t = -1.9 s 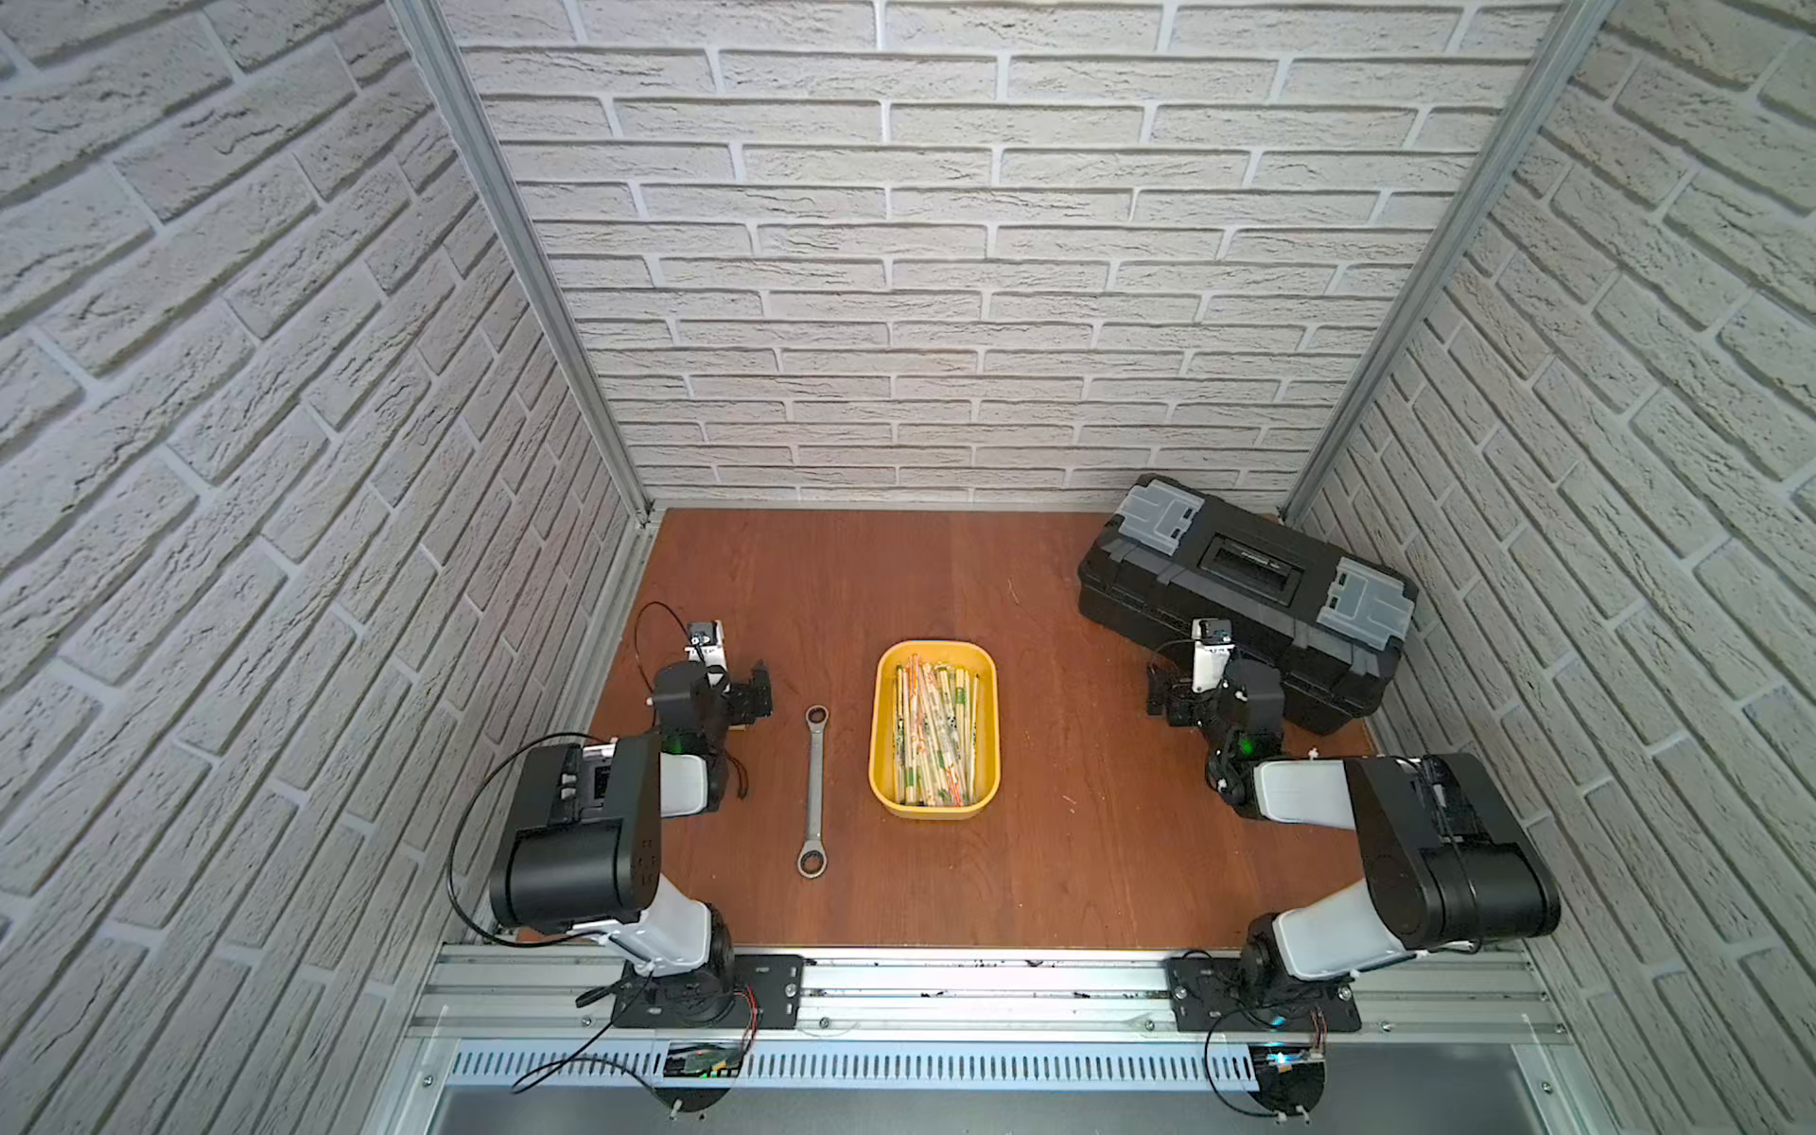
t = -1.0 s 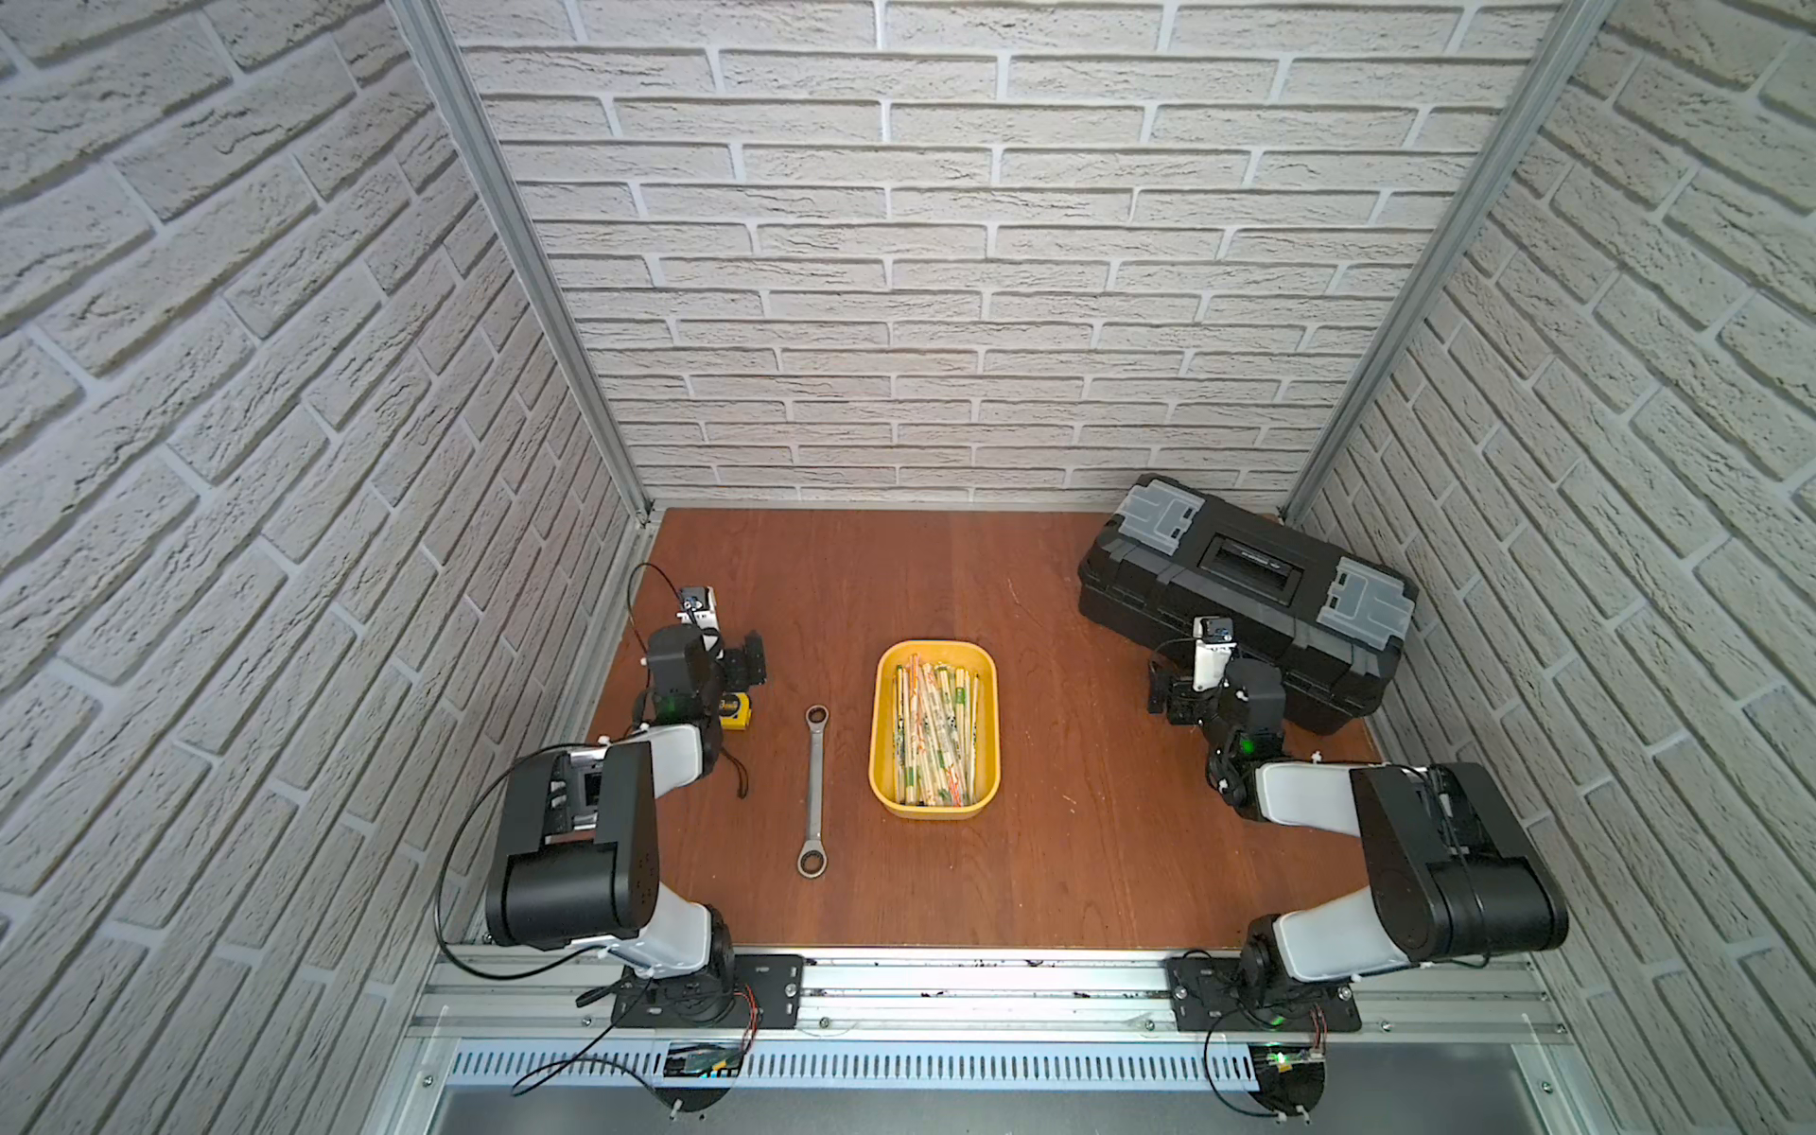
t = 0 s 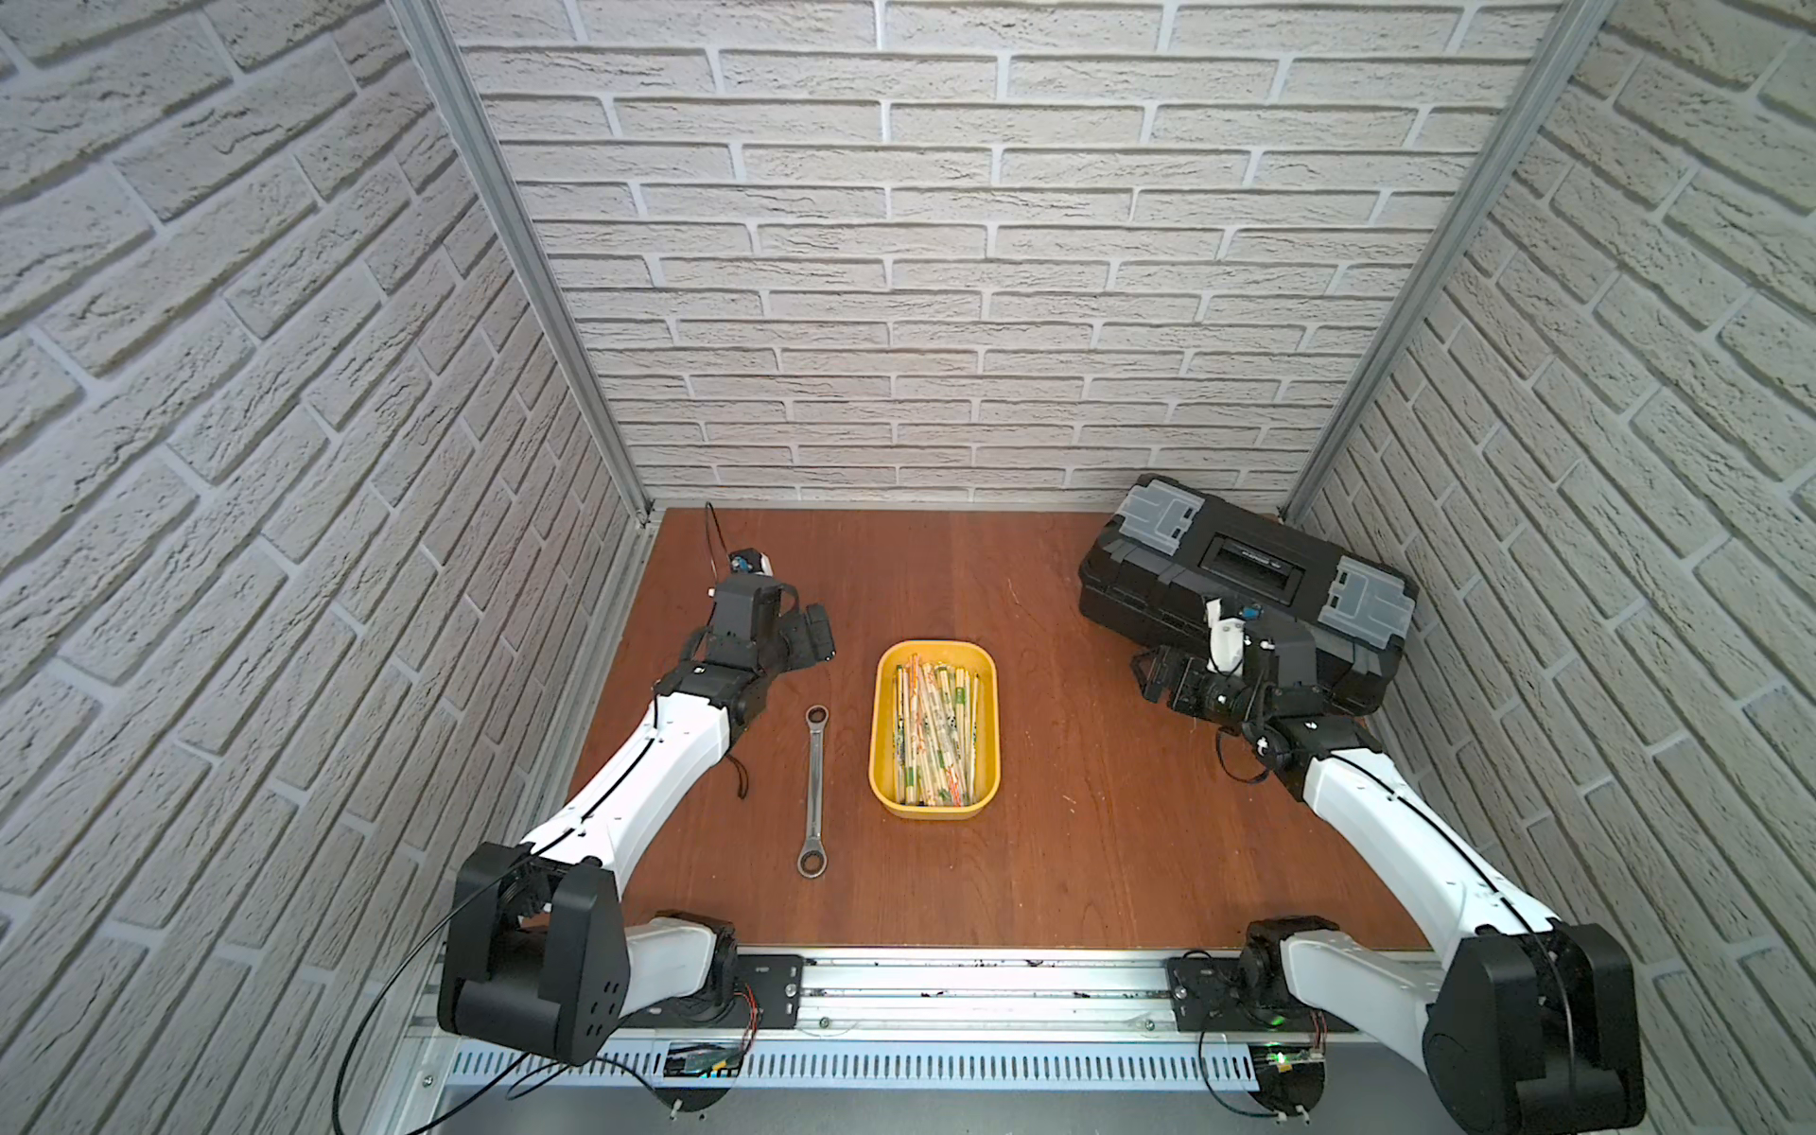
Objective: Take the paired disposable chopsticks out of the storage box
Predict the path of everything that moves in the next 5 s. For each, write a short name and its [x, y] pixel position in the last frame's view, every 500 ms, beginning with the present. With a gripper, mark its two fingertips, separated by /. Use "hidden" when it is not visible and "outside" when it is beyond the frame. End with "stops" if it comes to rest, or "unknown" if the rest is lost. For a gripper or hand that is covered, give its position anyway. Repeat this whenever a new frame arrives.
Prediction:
robot's left gripper: [757, 635]/[824, 620] [814, 680]/[876, 659] [843, 675]/[897, 645] [866, 706]/[910, 667] [823, 688]/[867, 645] [784, 703]/[831, 659] [785, 706]/[834, 664] [785, 707]/[834, 664] [789, 707]/[838, 665] stops
robot's right gripper: [1129, 664]/[1182, 681] [1025, 701]/[1080, 704] [990, 695]/[1045, 695] [956, 727]/[1006, 722] [929, 724]/[959, 721] [902, 704]/[924, 702] [903, 699]/[920, 698] [904, 695]/[918, 695] [907, 695]/[915, 694] [912, 688]/[912, 688] [926, 658]/[928, 658]

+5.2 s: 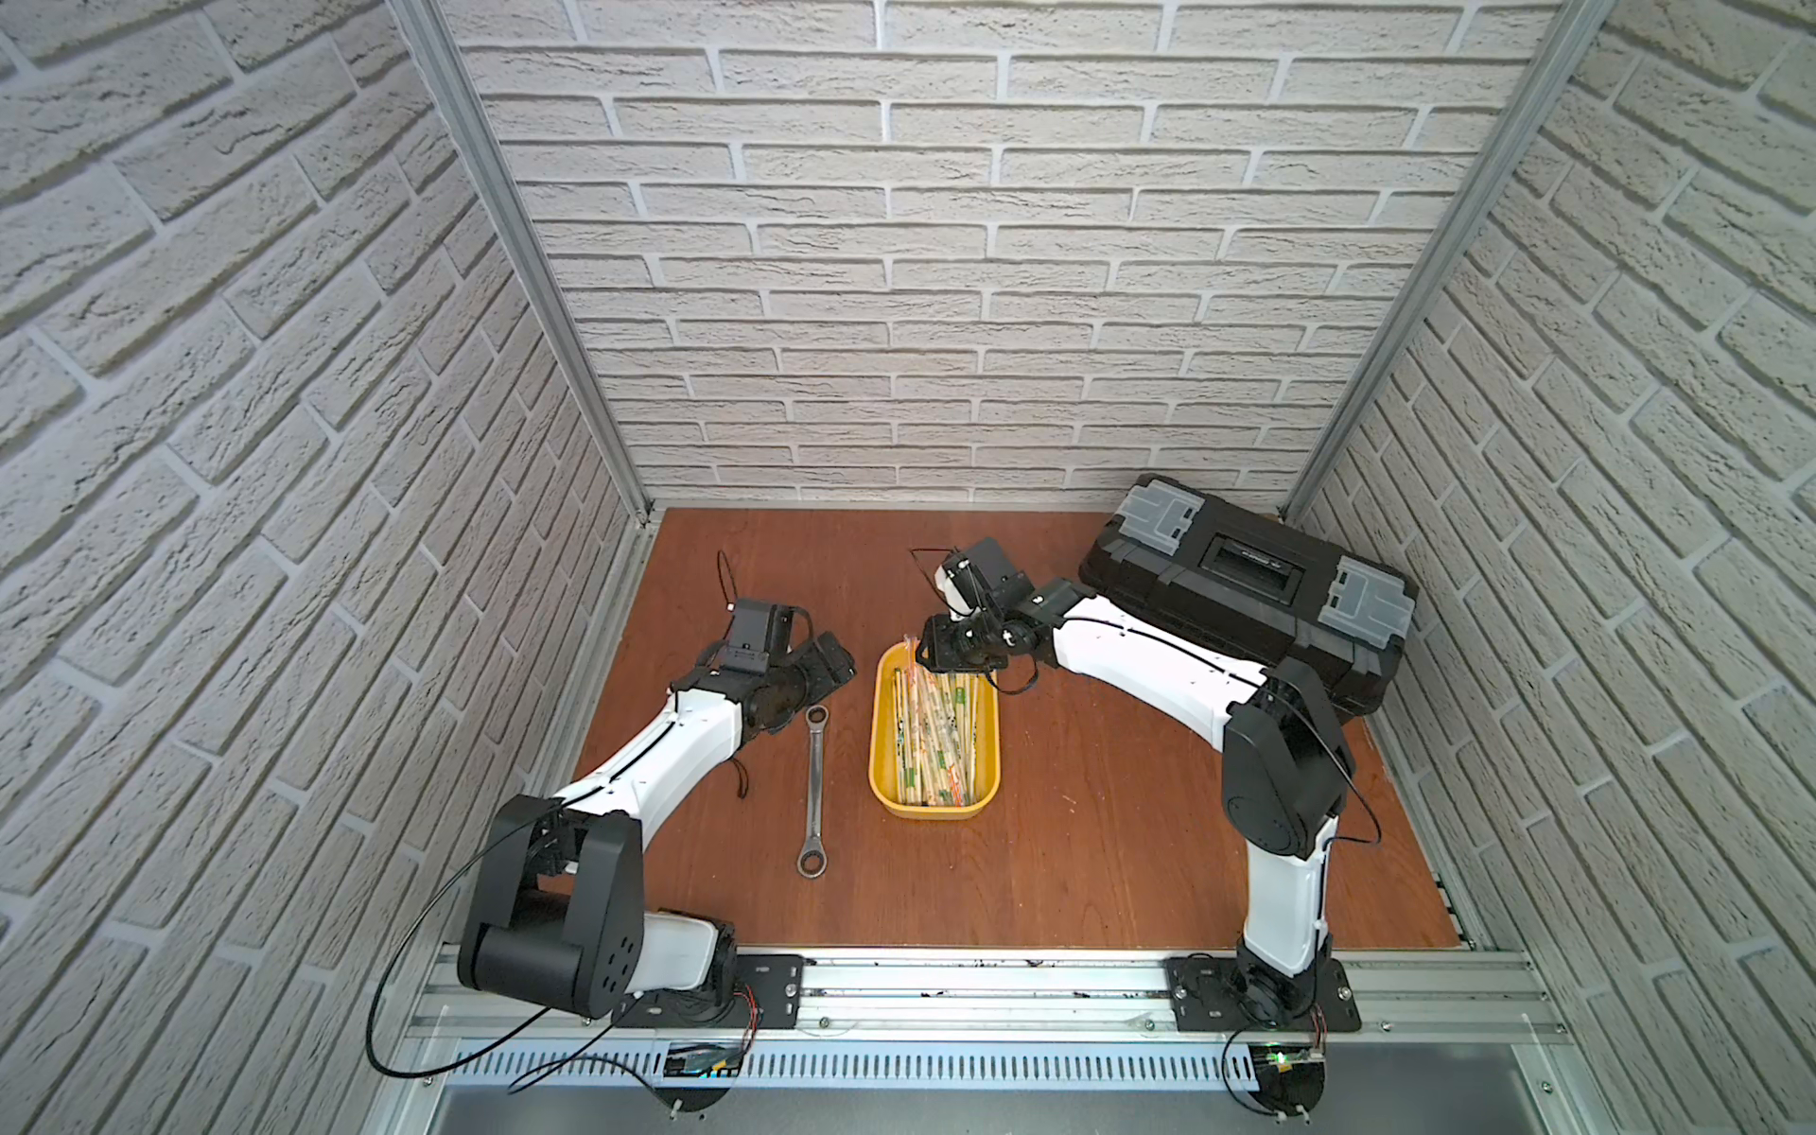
red-printed wrapped chopsticks: [922, 718] [922, 721] [923, 721] [925, 721] [992, 741] [1076, 767] stops
robot's right gripper: [916, 659]/[940, 659] [906, 694]/[930, 695] [896, 684]/[916, 686] [904, 689]/[905, 689] [969, 627]/[971, 627] [1075, 704]/[1077, 704] [1072, 717]/[1096, 718] [1021, 686]/[1042, 692] [986, 665]/[1004, 671] [950, 700]/[971, 698] [944, 734]/[962, 729]

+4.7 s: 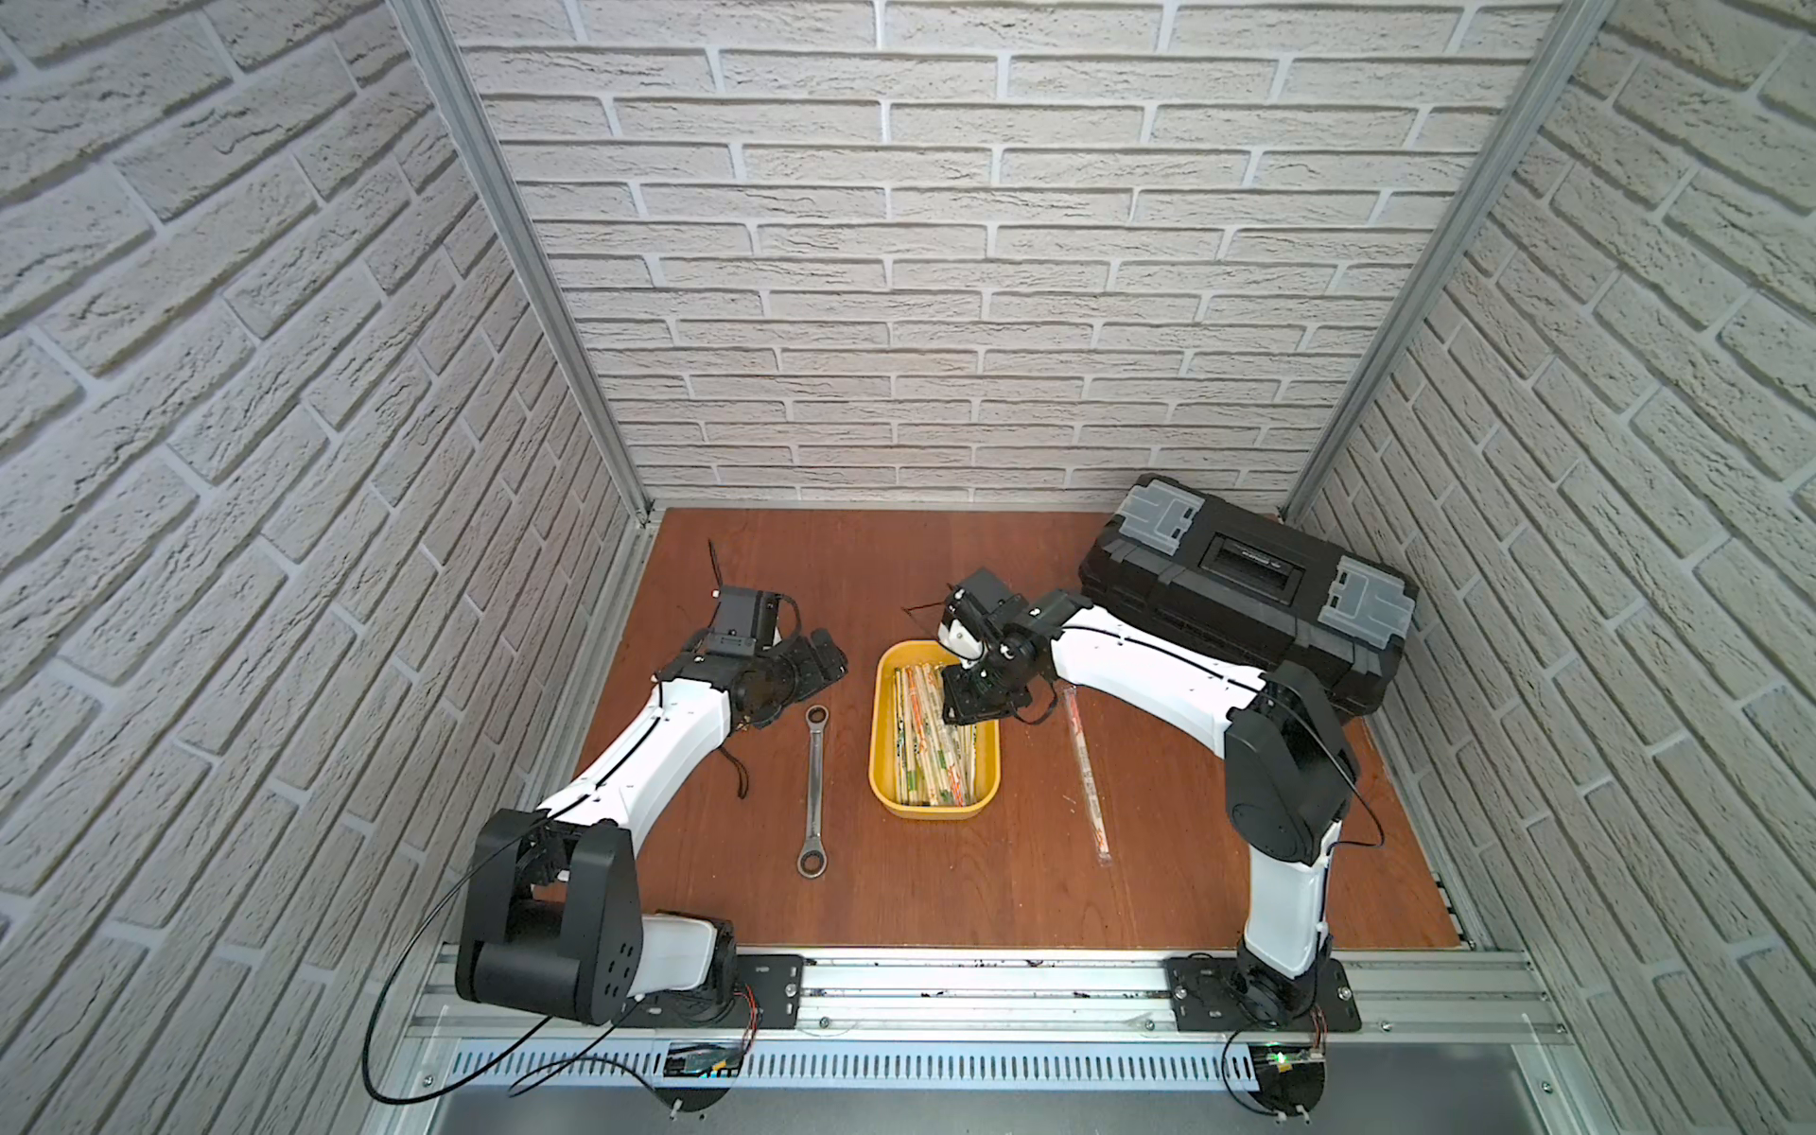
red-printed wrapped chopsticks: [942, 732] [942, 732] [942, 732] [942, 732] [944, 732] [945, 715] [949, 709] [1007, 708] [1075, 729] [1106, 762] [1109, 769]
robot's left gripper: [790, 696]/[844, 660] [790, 698]/[844, 662] [790, 702]/[844, 666] [790, 701]/[844, 665] [790, 703]/[844, 667] [790, 703]/[845, 667] [803, 692]/[859, 661] [814, 686]/[872, 657] stops
robot's right gripper: [947, 720]/[966, 716] [943, 740]/[960, 736] [941, 742]/[953, 739] [940, 742]/[949, 740] [943, 746]/[944, 746] [948, 722]/[949, 721] [955, 719]/[956, 719] [986, 716]/[987, 716] [1082, 749]/[1084, 749] [1096, 762]/[1114, 764] [1062, 725]/[1078, 727]

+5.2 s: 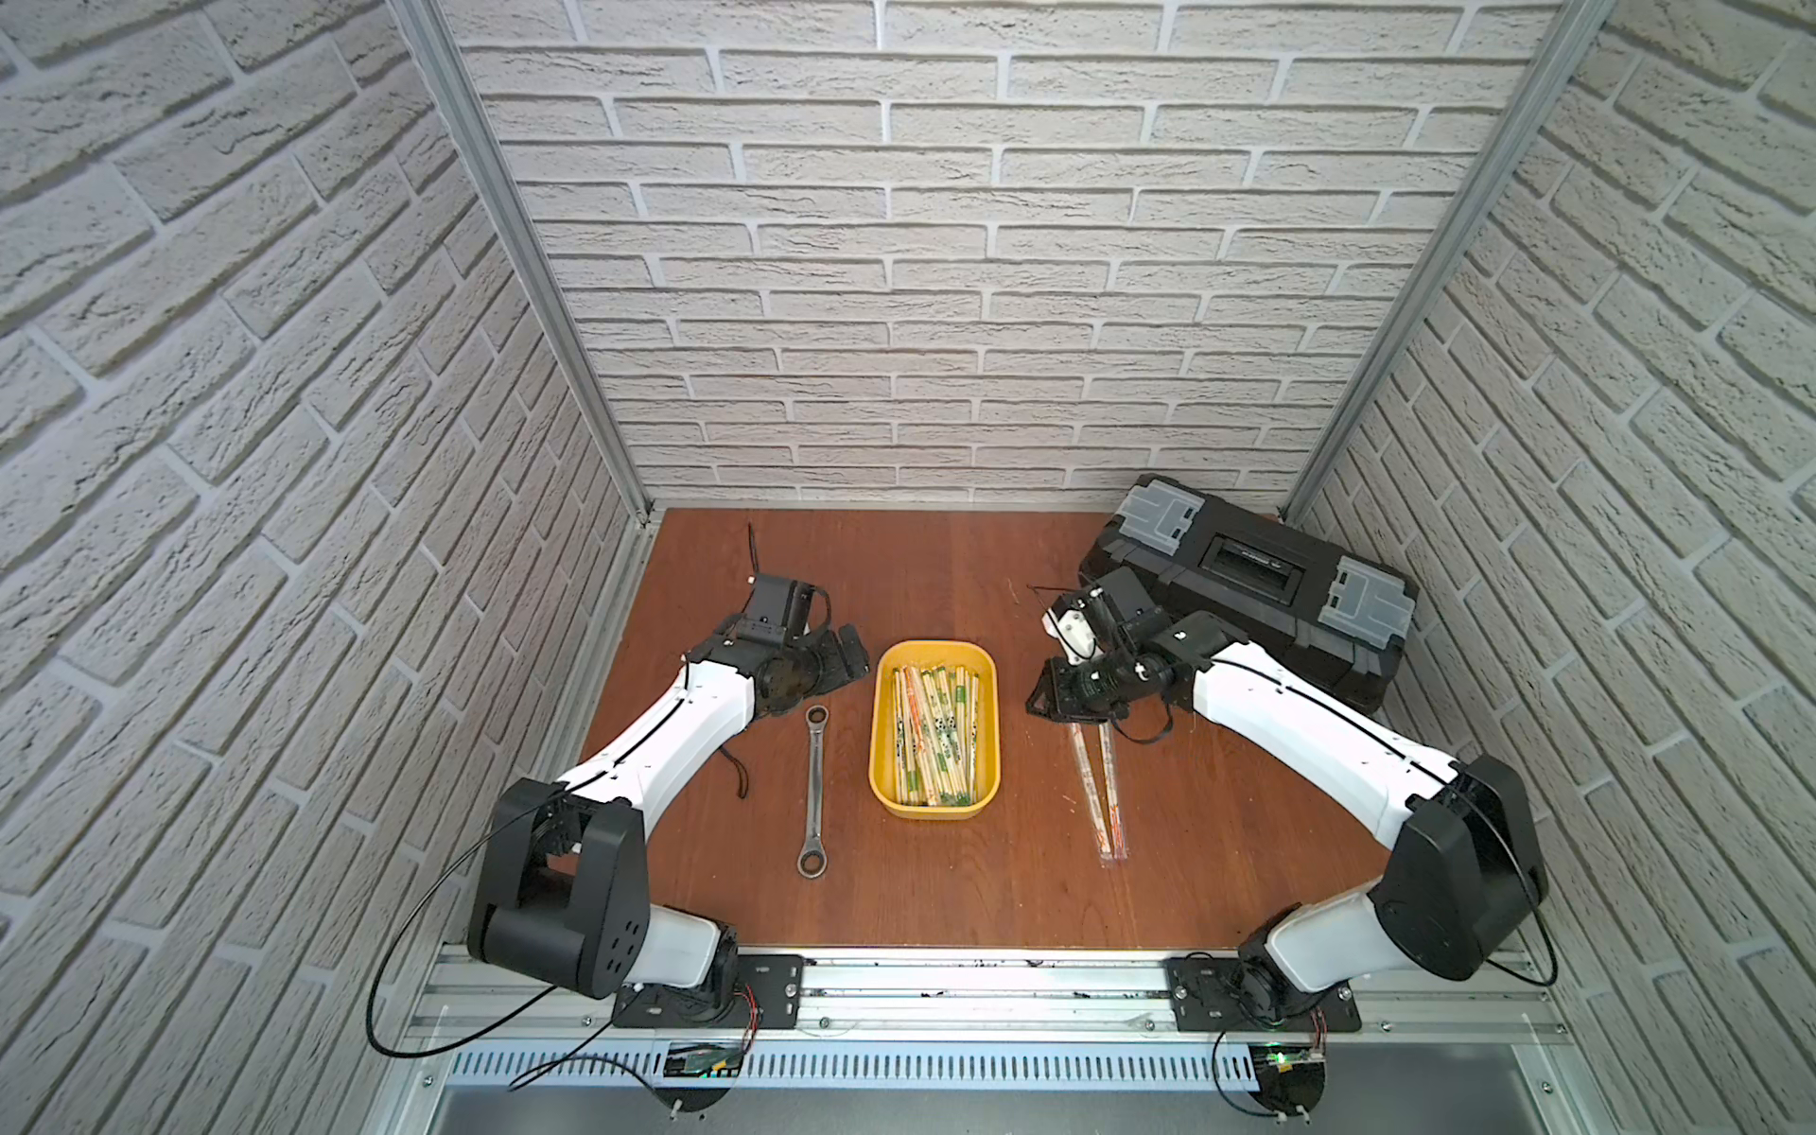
green-printed wrapped chopsticks: [950, 735] [950, 735] [950, 735] [949, 734] [948, 731] [950, 724] [950, 726] [950, 729] [954, 719] [958, 708] [998, 719]
robot's right gripper: [1024, 710]/[1039, 711] [960, 709]/[975, 707] [948, 722]/[962, 720] [943, 722]/[955, 720] [947, 722]/[947, 722] [946, 698]/[946, 698] [939, 702]/[944, 701] [937, 716]/[951, 713] [944, 724]/[950, 722] [947, 704]/[948, 704] [1028, 696]/[1030, 696]

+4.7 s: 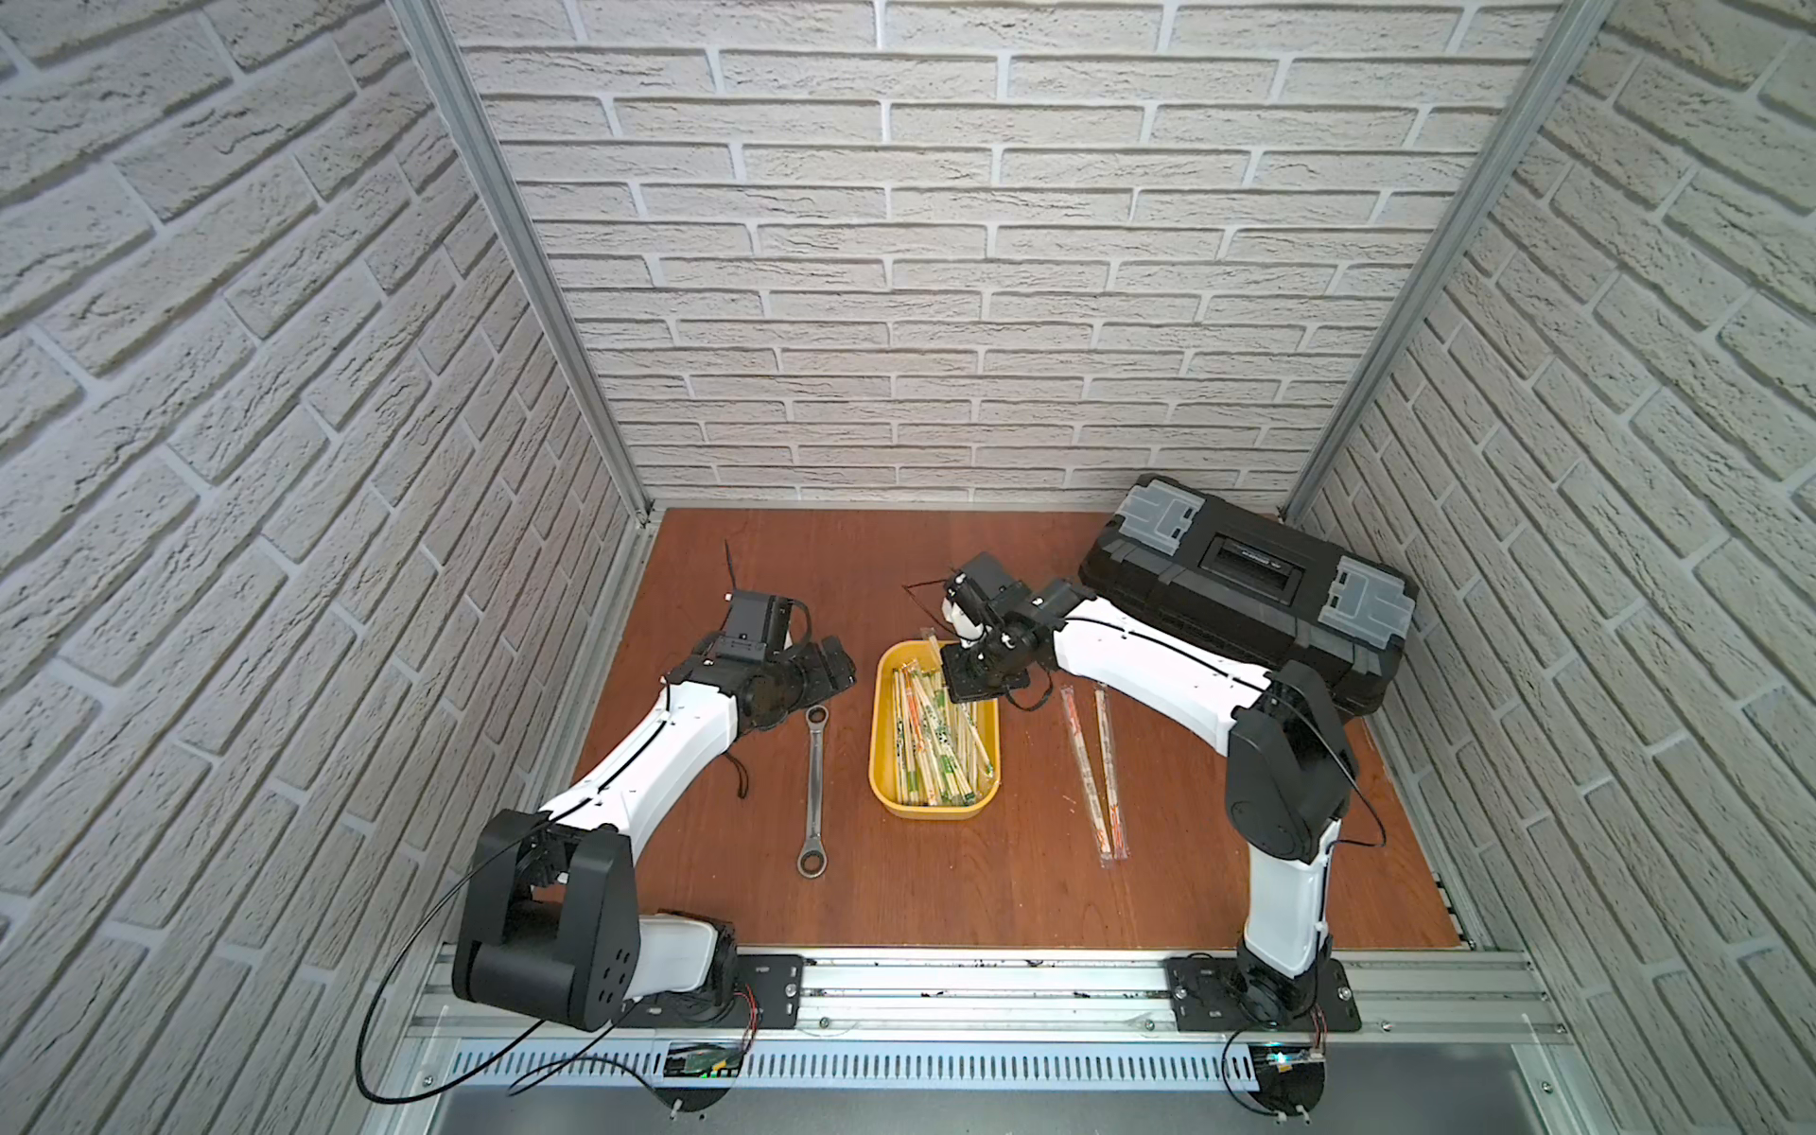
green-printed wrapped chopsticks: [959, 704] [1023, 730] [1088, 756] [1126, 772] stops
pale wrapped chopsticks: [939, 735] [939, 735] [939, 735] [939, 735] [939, 735] [939, 735] [939, 735] [941, 732] [959, 704] [972, 696] [988, 711]
green-printed wrapped chopsticks: [945, 735] [945, 735] [945, 735] [945, 735] [945, 735] [945, 735] [945, 735] [945, 733] [955, 710] stops
robot's right gripper: [956, 690]/[958, 690] [1095, 721]/[1097, 722] [1117, 743]/[1135, 744] [1056, 693]/[1074, 693] [948, 716]/[968, 711] [929, 729]/[948, 724] [930, 729]/[943, 725] [933, 728]/[938, 727] [951, 694]/[956, 693] [959, 695]/[965, 694] [978, 700]/[979, 700]

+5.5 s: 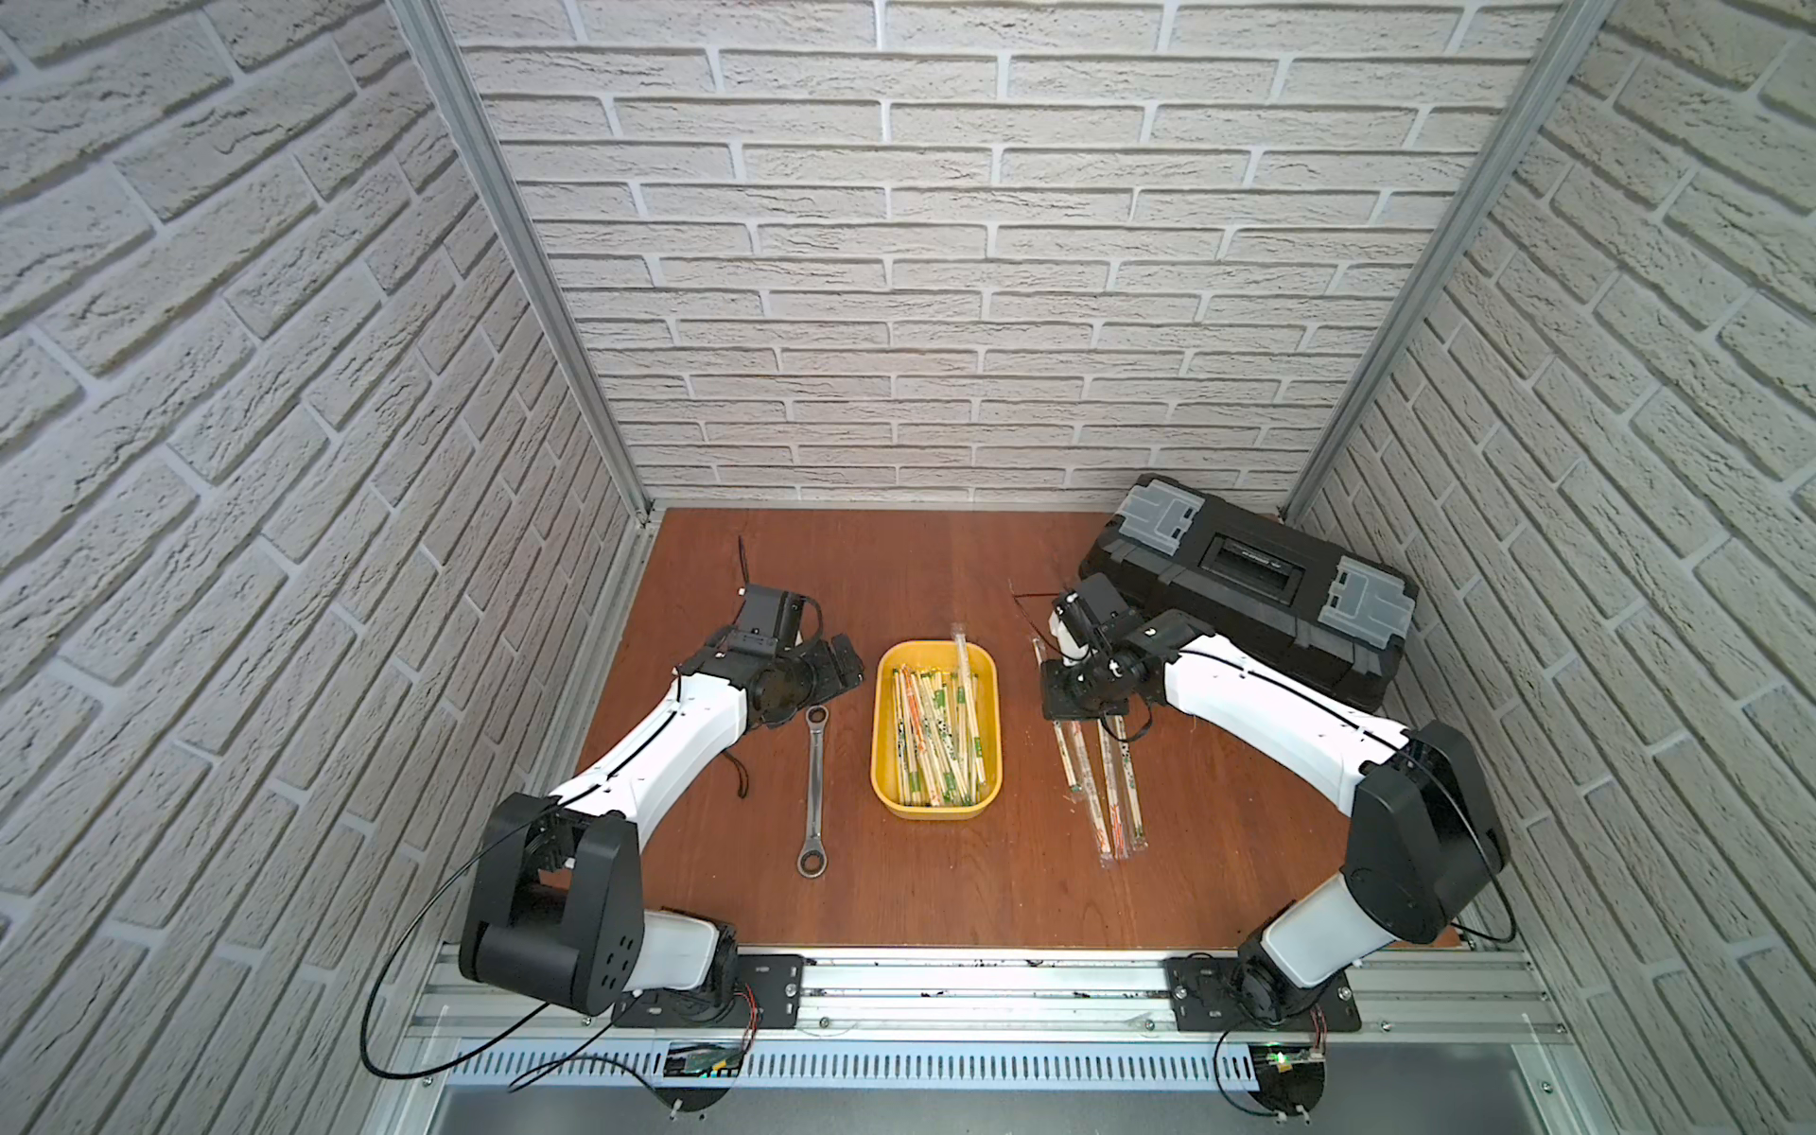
pale wrapped chopsticks: [1056, 721] [1065, 756] [1053, 766] stops
green-printed wrapped chopsticks: [968, 707] [968, 707] [968, 707] [968, 707] [968, 707] [968, 707] [986, 695] [1006, 682] [1032, 718] [1059, 758] [1064, 766]
robot's right gripper: [1049, 708]/[1049, 708] [1051, 743]/[1067, 742] [1025, 728]/[1046, 729] [971, 687]/[995, 687] [953, 685]/[976, 683] [952, 685]/[970, 684] [956, 681]/[958, 680] [995, 644]/[997, 644] [1062, 723]/[1064, 722] [1050, 733]/[1064, 731] [1027, 687]/[1042, 686]

